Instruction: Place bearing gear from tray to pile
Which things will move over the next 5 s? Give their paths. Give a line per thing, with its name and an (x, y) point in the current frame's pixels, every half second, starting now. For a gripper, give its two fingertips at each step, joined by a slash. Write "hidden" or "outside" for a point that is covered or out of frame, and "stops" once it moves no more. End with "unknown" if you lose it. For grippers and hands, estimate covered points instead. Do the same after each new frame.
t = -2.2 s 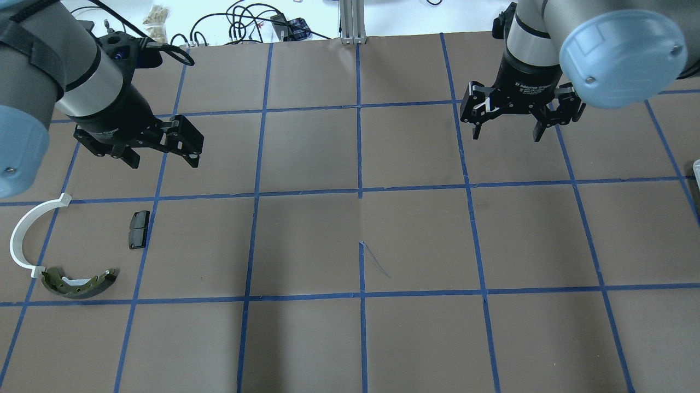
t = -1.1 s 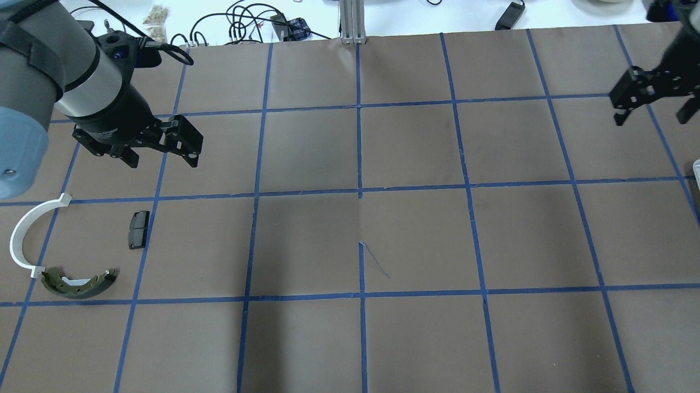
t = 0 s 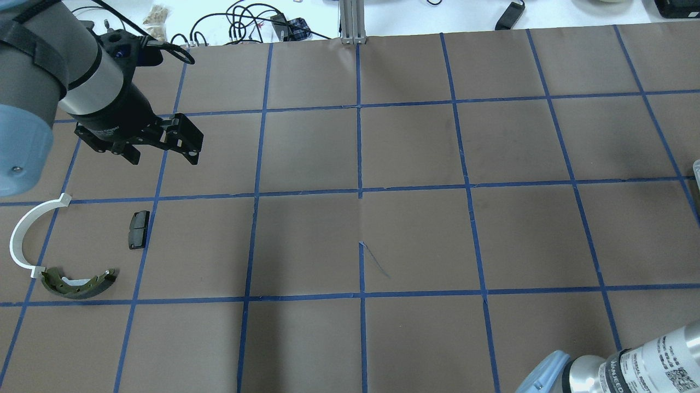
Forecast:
robot's left gripper: (141, 161)/(195, 160) (141, 158)/(195, 158) (141, 156)/(195, 156) (142, 160)/(195, 160) (145, 166)/(198, 166) (145, 164)/(198, 165) (146, 164)/(198, 164) (146, 164)/(199, 165) (147, 164)/(199, 165) (149, 172)/(202, 172) (147, 178)/(201, 179)
robot's right gripper: outside outside outside outside outside outside outside outside outside (675, 146)/(689, 145) (520, 140)/(533, 140)

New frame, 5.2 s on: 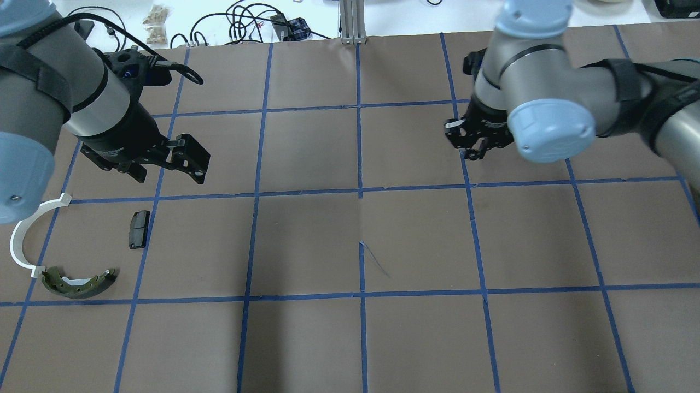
small black bearing gear: (472, 155) (372, 196) (343, 224) stops
robot's left gripper: (148, 178)/(201, 180) (149, 176)/(202, 178) (149, 175)/(202, 177) (147, 176)/(200, 177) (172, 193)/(221, 193) (235, 194)/(278, 198) (286, 203)/(325, 210) (309, 211)/(346, 220) (319, 214)/(355, 224) (326, 217)/(355, 226) (335, 222)/(347, 225)
robot's right gripper: (469, 153)/(481, 154) (366, 193)/(376, 194) (337, 219)/(351, 219) (339, 195)/(374, 192) (436, 147)/(477, 142) (587, 129)/(630, 123) outside outside outside outside outside

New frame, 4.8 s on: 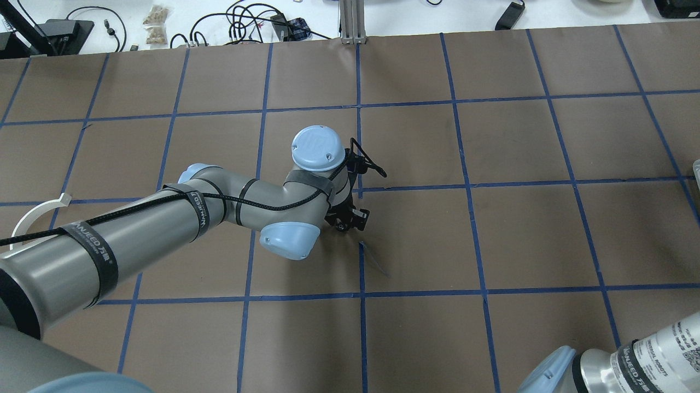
small black bearing gear: (347, 228) (341, 220) (276, 197) (206, 172) (124, 186) (106, 217) (104, 228) (104, 234) stops
small black bearing gear: hidden hidden hidden hidden hidden (545, 151) hidden hidden hidden (339, 221) (339, 221)
robot's left gripper: (330, 220)/(352, 227) (332, 217)/(343, 220) (287, 180)/(299, 183) (185, 164)/(197, 166) (113, 189)/(124, 191) (101, 217)/(112, 218) (102, 232)/(113, 233) (102, 234)/(114, 235) (87, 223)/(118, 227) (88, 187)/(124, 194) (173, 170)/(211, 178)
robot's right gripper: outside outside outside outside (697, 140)/outside (566, 145)/(576, 143) (459, 176)/(470, 176) (363, 206)/(373, 206) (336, 213)/(351, 213) (359, 179)/(400, 178) (416, 132)/(468, 131)

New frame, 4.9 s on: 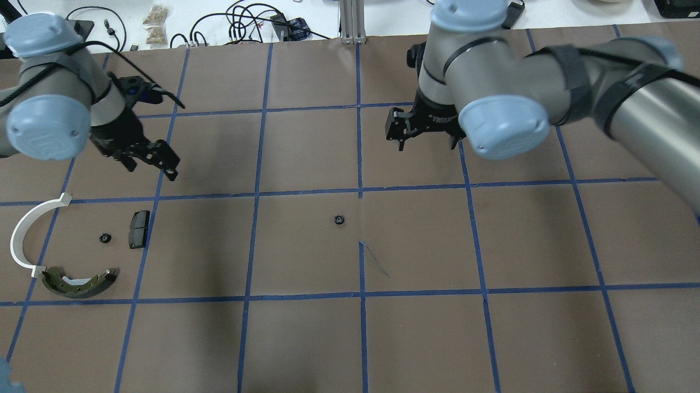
small black bearing gear: (339, 221) (339, 221) (339, 221) (339, 221) (339, 221) (339, 221) (334, 218) (293, 195) (208, 181) (133, 196) (87, 221)
robot's left gripper: (156, 169)/(194, 177) (248, 180)/(288, 187) (291, 201)/(329, 208) (312, 206)/(349, 214) (318, 211)/(352, 218) (326, 216)/(352, 222) (335, 218)/(344, 221) (295, 195)/(305, 197) (209, 176)/(218, 178) (120, 193)/(129, 194) (86, 222)/(94, 223)
robot's right gripper: (411, 138)/(460, 137) (444, 128)/(503, 121) (472, 118)/(531, 111) (478, 111)/(535, 105) (485, 111)/(542, 106) stops

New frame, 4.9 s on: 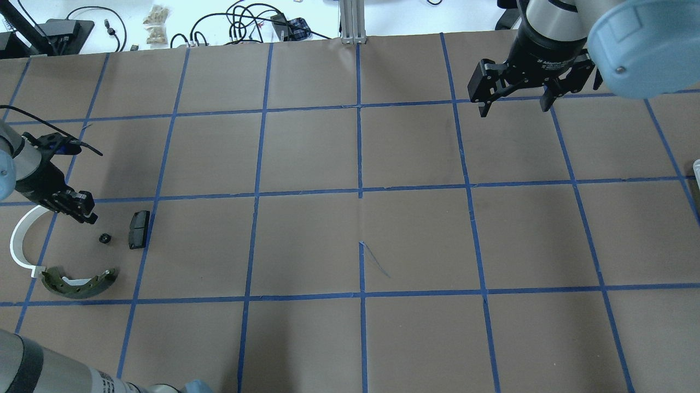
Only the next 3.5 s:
small black bearing gear: (86, 219) (88, 230) (87, 235) (88, 238) stops
robot's left gripper: (87, 218)/(96, 219) (88, 233)/(96, 234) (86, 236)/(94, 236) (86, 238)/(95, 238) (77, 234)/(99, 236) (61, 195)/(98, 199) (88, 154)/(132, 159) (150, 151)/(200, 160)

